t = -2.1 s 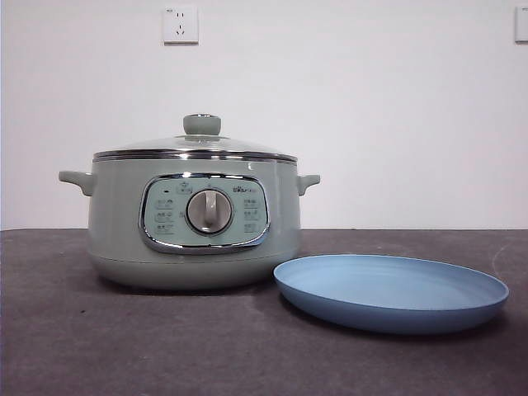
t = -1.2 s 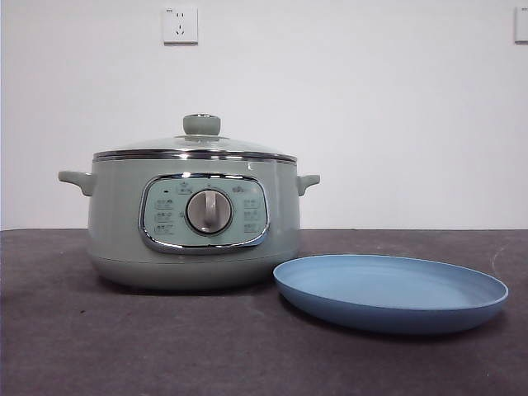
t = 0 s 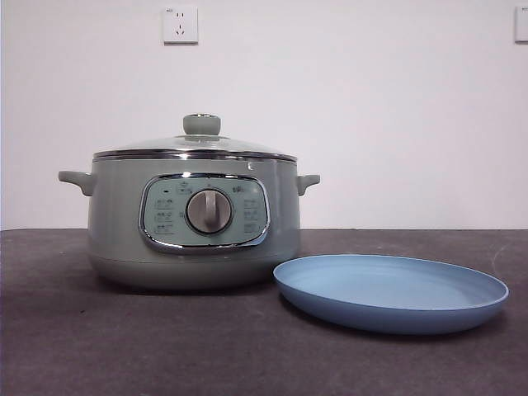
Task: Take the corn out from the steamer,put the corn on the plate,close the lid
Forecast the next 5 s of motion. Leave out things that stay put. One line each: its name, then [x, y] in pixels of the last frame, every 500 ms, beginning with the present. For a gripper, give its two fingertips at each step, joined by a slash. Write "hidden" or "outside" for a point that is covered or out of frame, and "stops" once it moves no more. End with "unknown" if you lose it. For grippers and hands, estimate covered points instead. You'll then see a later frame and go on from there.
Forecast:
glass lid with knob: [196, 144] [196, 144] [196, 144] [196, 144] [196, 144] [196, 144] [196, 144] [195, 144] [194, 143] [184, 90] hidden
left gripper: outside outside outside [107, 45]/[153, 0] [153, 104]/[204, 83] [176, 119]/[226, 105] [179, 135]/[227, 128] [190, 133]/[224, 130] [190, 132]/[224, 130] [176, 70]/[214, 68] outside

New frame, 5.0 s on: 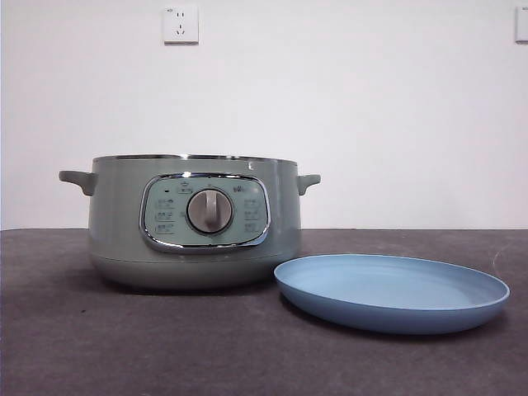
yellow corn cob: hidden hidden hidden hidden hidden hidden [296, 7] [392, 133] [402, 250] [396, 279] [401, 278]
right gripper: outside [260, 0]/[316, 48] [185, 52]/[249, 91] [154, 137]/[218, 159] [152, 192]/[212, 203] [158, 207]/[190, 212] [260, 20]/[289, 13] [353, 135]/[393, 125] [362, 243]/[404, 236] [358, 219]/[413, 225] [360, 124]/[441, 151]

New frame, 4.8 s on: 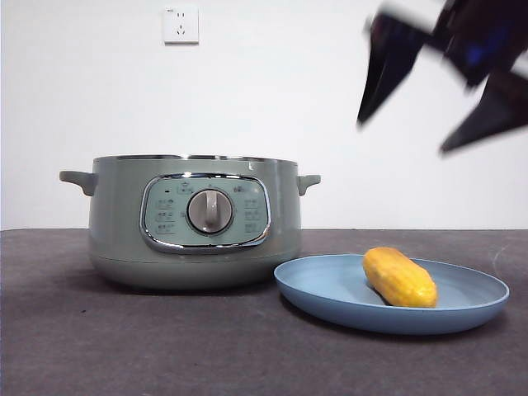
glass lid with knob: hidden [134, 8] [171, 75] [192, 125] [191, 138] [192, 140] [195, 144] stops
left gripper: outside outside outside [187, 105]/[223, 104] [187, 125]/[221, 124] [189, 128]/[223, 127] [190, 134]/[225, 131] [185, 134]/[221, 132] [166, 122]/[210, 114] [138, 63]/[187, 42] outside

